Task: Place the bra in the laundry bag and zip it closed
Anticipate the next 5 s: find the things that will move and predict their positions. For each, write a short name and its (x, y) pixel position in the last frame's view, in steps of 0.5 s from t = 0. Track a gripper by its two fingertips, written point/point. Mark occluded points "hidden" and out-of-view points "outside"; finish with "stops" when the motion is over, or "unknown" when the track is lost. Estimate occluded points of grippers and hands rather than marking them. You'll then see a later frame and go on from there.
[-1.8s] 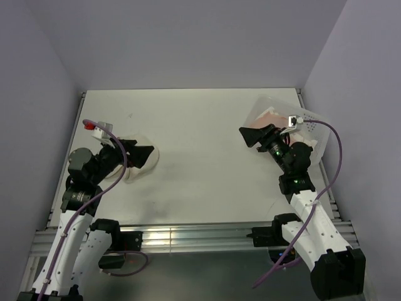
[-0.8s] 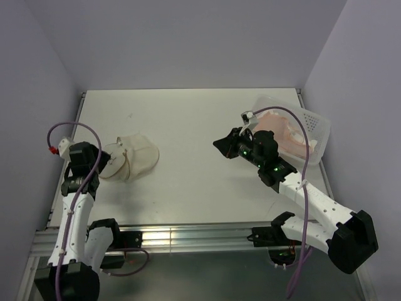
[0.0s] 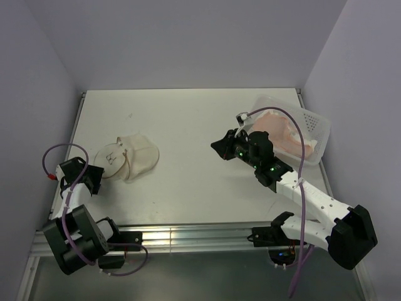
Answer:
white mesh laundry bag: (129, 158) (129, 158) (116, 144) (122, 130) (136, 129) (145, 148) (160, 157) stops
robot's left gripper: (98, 184)/(102, 171) (102, 176)/(102, 176) (88, 145)/(88, 145) (89, 107)/(89, 107) (111, 112)/(111, 112) (156, 129)/(156, 129) (172, 135)/(189, 137) (126, 144)/(139, 137) (119, 159)/(126, 149) (124, 146)/(127, 142) (123, 153)/(128, 144)
robot's right gripper: (211, 144)/(212, 144) (209, 146)/(210, 145) (204, 151)/(205, 151) (202, 152)/(203, 151) (202, 151)/(203, 151) (206, 147)/(207, 147) (217, 141)/(217, 141) (203, 147)/(212, 146) (193, 156)/(205, 155) stops

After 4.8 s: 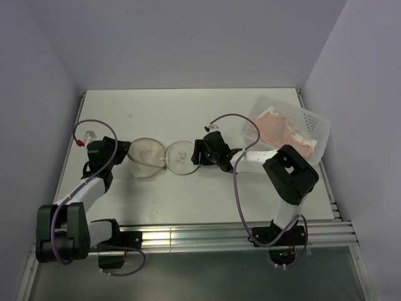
robot's left gripper: (126, 149)/(129, 143) (124, 152)/(128, 145) (130, 144)/(130, 144) (134, 142)/(134, 142) (131, 142)/(134, 140) (135, 137)/(149, 133) (149, 143)/(163, 146) (148, 147)/(163, 153) (148, 148)/(164, 153) (147, 147)/(163, 152) (152, 149)/(167, 154)
robot's right gripper: (192, 159)/(204, 159) (193, 158)/(204, 158) (196, 159)/(200, 159) (202, 159)/(202, 159) (207, 159)/(207, 159) (204, 160)/(215, 160) (260, 115)/(269, 119) (269, 119)/(283, 126) (267, 123)/(282, 129) (274, 124)/(279, 126) (277, 115)/(283, 119)

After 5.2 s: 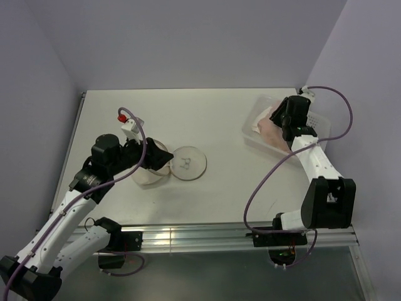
pink bra: (276, 128) (249, 121) (218, 134) (197, 151) (192, 155) (182, 149) (175, 144) (179, 141) (178, 140) (187, 138) (191, 138)
robot's left gripper: (159, 150)/(172, 155) (169, 146)/(179, 152) (172, 141)/(181, 150) (176, 141)/(183, 150) (179, 144)/(184, 147) (178, 143)/(178, 143) (169, 131)/(169, 131) (174, 127)/(174, 127) (177, 127)/(177, 127) (170, 127)/(179, 127) (161, 139)/(175, 147)
robot's right gripper: (274, 113)/(280, 117) (263, 97)/(268, 99) (214, 117)/(217, 116) (197, 135)/(197, 134) (188, 143)/(189, 142) (185, 149)/(189, 145) (188, 152)/(200, 137) (177, 150)/(193, 133) (174, 140)/(187, 128) (187, 127)/(188, 126) (201, 124)/(201, 123)

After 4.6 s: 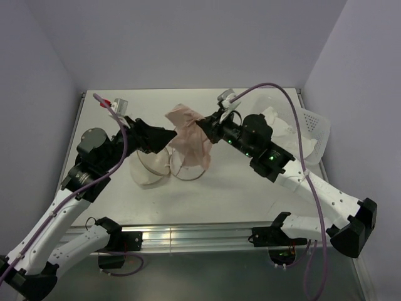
pink bra: (190, 137) (192, 138) (193, 140) (194, 142) (193, 142) (191, 145) (189, 157) (184, 157) (181, 160) (181, 166) (182, 167)
robot's left gripper: (164, 129)/(175, 132) (164, 141)/(177, 150) (169, 145)/(181, 155) (172, 145)/(183, 155) (181, 148)/(184, 153) (184, 148)/(184, 148) (183, 141)/(183, 141) (178, 135)/(178, 135) (182, 145)/(182, 145) (185, 151)/(185, 151) (185, 152)/(185, 152)
robot's right gripper: (196, 121)/(197, 121) (202, 123)/(202, 123) (202, 124)/(203, 124) (202, 126)/(202, 125) (201, 124)/(201, 124) (201, 128)/(201, 128) (208, 155)/(209, 148) (207, 171)/(209, 152) (193, 151)/(199, 130) (193, 168)/(191, 146) (189, 172)/(188, 160)

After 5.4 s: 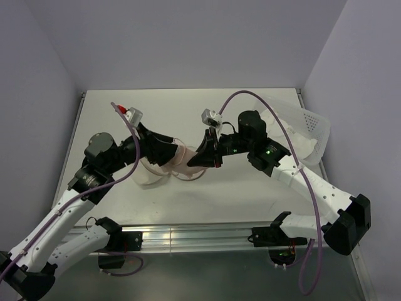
white mesh laundry bag: (167, 162) (167, 162) (167, 162) (167, 162) (168, 163) (169, 164) (174, 165) (174, 164) stops
pink bra: (183, 161) (180, 153) (173, 137) (165, 136) (161, 148) (162, 157) (163, 158) (163, 161) (166, 158) stops
robot's left gripper: (173, 138)/(182, 146) (132, 137)/(150, 133) (134, 156)/(143, 152) (140, 158)/(146, 155) (143, 156)/(143, 156) (149, 152)/(149, 152) (160, 155)/(160, 155) (162, 161)/(162, 161) (159, 162)/(159, 162) stops
robot's right gripper: (187, 163)/(187, 162) (185, 154)/(185, 154) (174, 133)/(175, 133) (167, 132)/(167, 132) (161, 146)/(161, 146) (158, 159)/(158, 159) (159, 156)/(159, 156) (155, 151)/(159, 152) (163, 158)/(180, 158) (200, 157)/(212, 158) (210, 160)/(219, 161)

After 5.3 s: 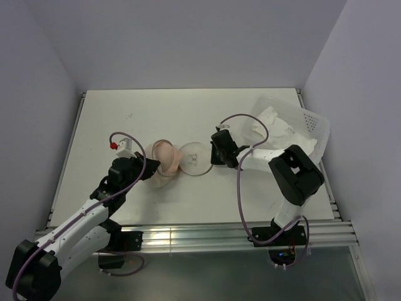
white mesh laundry bag: (175, 162) (181, 158) (186, 154) (186, 147) (187, 149) (183, 156) (179, 160) (180, 164) stops
pink bra: (166, 158) (168, 157) (171, 157) (177, 155) (186, 161) (174, 165) (164, 166) stops
robot's left gripper: (158, 162)/(158, 162) (159, 158)/(159, 158) (158, 150)/(158, 150) (171, 142)/(171, 142) (162, 162)/(162, 162) (155, 156)/(155, 156) (153, 159)/(154, 159) (149, 161)/(158, 158) (136, 143)/(147, 142) (136, 146)/(149, 148) (137, 148)/(149, 152)
robot's right gripper: (212, 159)/(213, 159) (217, 142)/(217, 142) (228, 143)/(228, 143) (213, 119)/(213, 119) (211, 120)/(211, 120) (211, 134)/(211, 134) (212, 151)/(213, 151) (221, 143)/(230, 145) (265, 112)/(274, 116) (284, 128)/(297, 134) (288, 134)/(289, 134)

